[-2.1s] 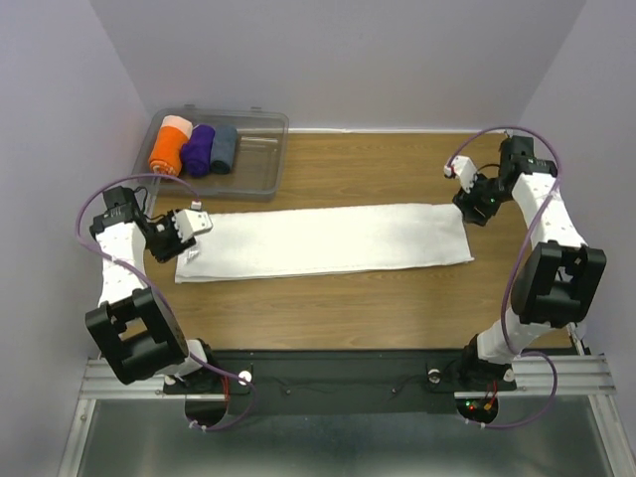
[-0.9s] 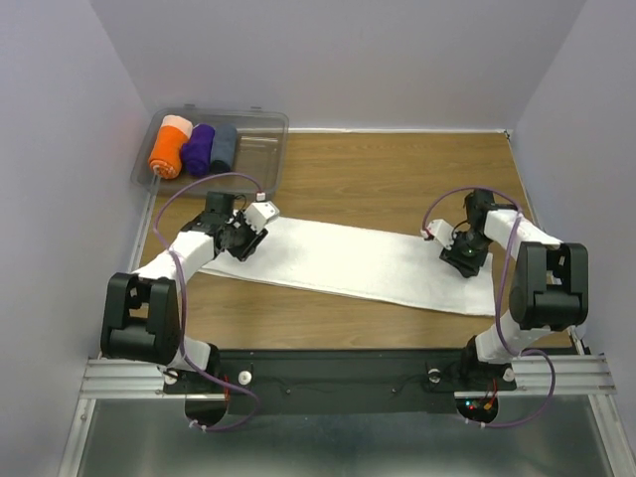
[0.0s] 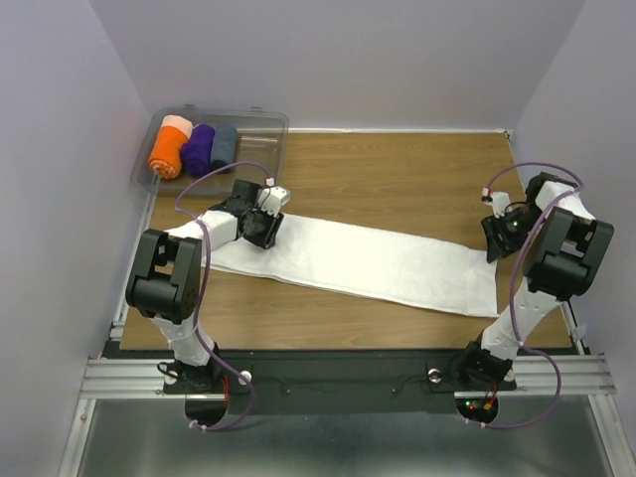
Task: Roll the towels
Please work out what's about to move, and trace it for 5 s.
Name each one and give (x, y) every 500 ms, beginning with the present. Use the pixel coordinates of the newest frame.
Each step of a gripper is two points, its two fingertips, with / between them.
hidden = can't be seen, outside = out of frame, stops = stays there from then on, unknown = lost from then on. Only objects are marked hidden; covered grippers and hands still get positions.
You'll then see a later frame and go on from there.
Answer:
white towel: (352, 262) (352, 256) (353, 244) (353, 244) (353, 244) (360, 242) (365, 238) (354, 240) (344, 240) (336, 241) (331, 241)
robot's left gripper: (265, 239)/(275, 244) (262, 243)/(272, 247) (264, 227)/(275, 231) (264, 223)/(275, 228) (263, 221)/(274, 225) (260, 220)/(271, 224) (256, 219)/(268, 223) stops
robot's right gripper: (488, 261)/(500, 257) (483, 241)/(492, 240) (477, 218)/(496, 216) (485, 235)/(501, 237) (479, 237)/(487, 239) (485, 233)/(485, 233) (491, 218)/(491, 218) (439, 216)/(439, 216) (401, 230)/(401, 230) (387, 229)/(387, 229) (374, 230)/(374, 230)

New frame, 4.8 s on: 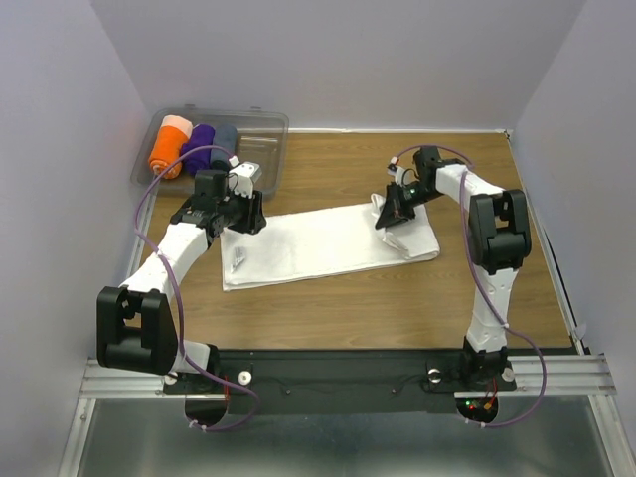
white towel: (331, 241) (331, 241) (331, 241) (330, 246) (348, 251) (378, 247) (383, 240) (366, 241) (353, 246) (352, 243) (352, 240)
robot's left gripper: (254, 218)/(266, 222) (252, 218)/(265, 222) (260, 225)/(270, 230) (270, 240)/(280, 245) (303, 230)/(311, 236) (353, 200)/(361, 206) (327, 174)/(338, 181) (314, 184)/(323, 189) (324, 206)/(333, 211) (338, 179)/(354, 191) (318, 158)/(338, 171)
robot's right gripper: (377, 228)/(377, 228) (367, 228)/(376, 232) (380, 202)/(386, 201) (399, 230)/(404, 228) (409, 272)/(421, 265) (441, 237)/(458, 231) (438, 266)/(451, 263) (400, 281)/(412, 278) (392, 267)/(403, 265) (402, 254)/(411, 253) (387, 206)/(395, 205)

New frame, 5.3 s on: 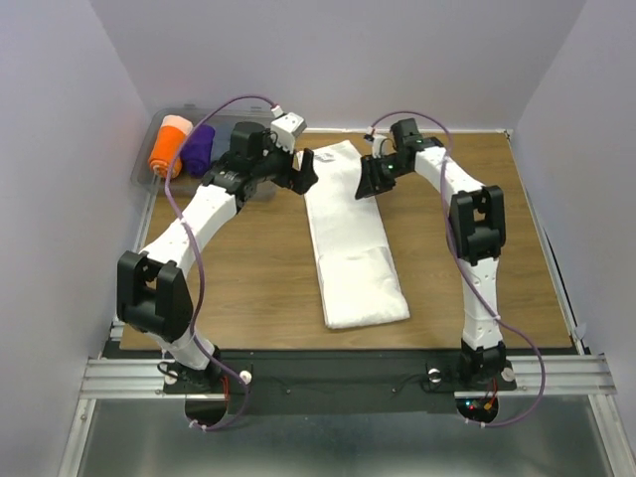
white towel: (352, 238) (354, 235) (362, 226) (362, 226) (362, 226) (362, 226) (362, 230) (363, 238) (362, 228) (362, 223) (362, 223)
robot's left gripper: (291, 163)/(316, 177) (261, 162)/(288, 183) (292, 242)/(300, 276) (303, 240)/(310, 276) (339, 281)/(334, 315) (356, 289)/(350, 317) (355, 307)/(353, 316) (356, 310)/(355, 318) (350, 298)/(350, 304) (350, 296)/(350, 298) (350, 295)/(350, 297)
robot's right gripper: (356, 197)/(364, 196) (349, 203)/(356, 203) (361, 181)/(371, 182) (366, 256)/(370, 260) (367, 272)/(370, 274) (368, 272)/(371, 275) (369, 230)/(378, 229) (395, 185)/(420, 171) (408, 214)/(429, 189) (410, 282)/(420, 250) (376, 296)/(382, 263)

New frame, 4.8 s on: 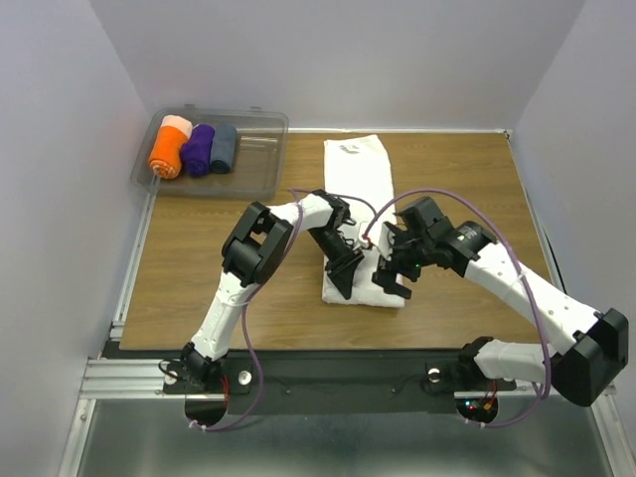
robot's left gripper: (350, 295)/(350, 298) (348, 293)/(348, 295) (347, 292)/(348, 294) (330, 258)/(330, 268) (289, 227)/(295, 255) (324, 272)/(316, 304) (341, 284)/(329, 310) (342, 283)/(337, 296) (348, 300)/(345, 307) (352, 299)/(351, 304) (351, 296)/(351, 299)
robot's right gripper: (384, 290)/(391, 256) (370, 303)/(375, 270) (367, 300)/(369, 286) (362, 309)/(362, 308) (356, 300)/(357, 299) (353, 300)/(354, 300) (354, 298)/(354, 298) (356, 299)/(356, 299) (370, 242)/(375, 235) (421, 226)/(436, 202) (397, 291)/(405, 259)

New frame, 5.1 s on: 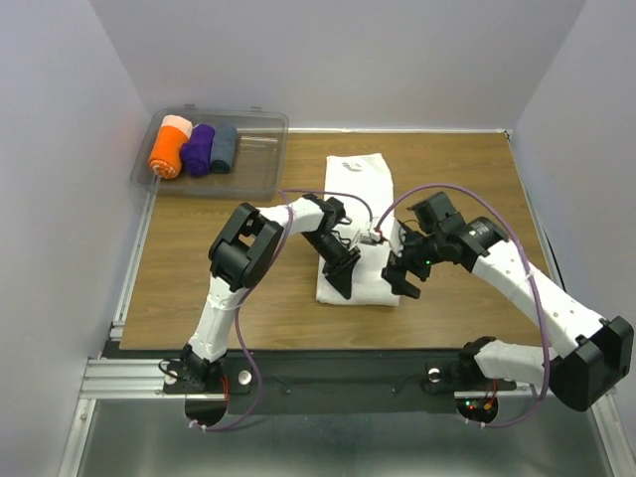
robot's left gripper: (351, 295)/(351, 298) (349, 293)/(350, 295) (335, 274)/(336, 279) (283, 228)/(294, 249) (288, 271)/(292, 306) (326, 278)/(320, 310) (337, 281)/(328, 310) (344, 288)/(340, 299) (353, 297)/(349, 309) (354, 291)/(353, 299) (357, 291)/(358, 293)
robot's right gripper: (391, 291)/(399, 258) (370, 301)/(373, 279) (366, 304)/(366, 297) (359, 306)/(360, 302) (359, 301)/(359, 300) (358, 300)/(358, 300) (358, 300)/(359, 300) (358, 296)/(359, 296) (374, 214)/(382, 203) (408, 232)/(420, 207) (395, 289)/(403, 258)

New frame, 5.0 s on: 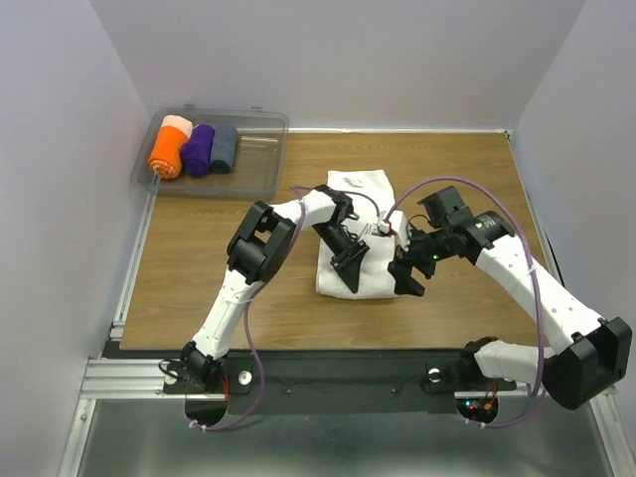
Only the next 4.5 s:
white towel: (358, 236) (357, 236) (354, 236) (349, 240) (346, 243) (343, 250) (343, 250) (343, 250) (340, 251) (339, 246)
robot's left gripper: (357, 291)/(358, 293) (356, 291)/(358, 292) (353, 289)/(355, 289) (306, 231)/(310, 242) (285, 226)/(296, 261) (328, 273)/(322, 306) (339, 273)/(330, 303) (340, 283)/(337, 291) (337, 287)/(336, 296) (338, 278)/(338, 287)
robot's right gripper: (395, 289)/(403, 258) (371, 301)/(375, 267) (375, 288)/(375, 285) (367, 296)/(367, 290) (362, 295)/(362, 290) (362, 300)/(362, 298) (363, 298)/(363, 297) (363, 298)/(364, 296) (362, 279)/(370, 274) (380, 225)/(392, 216)

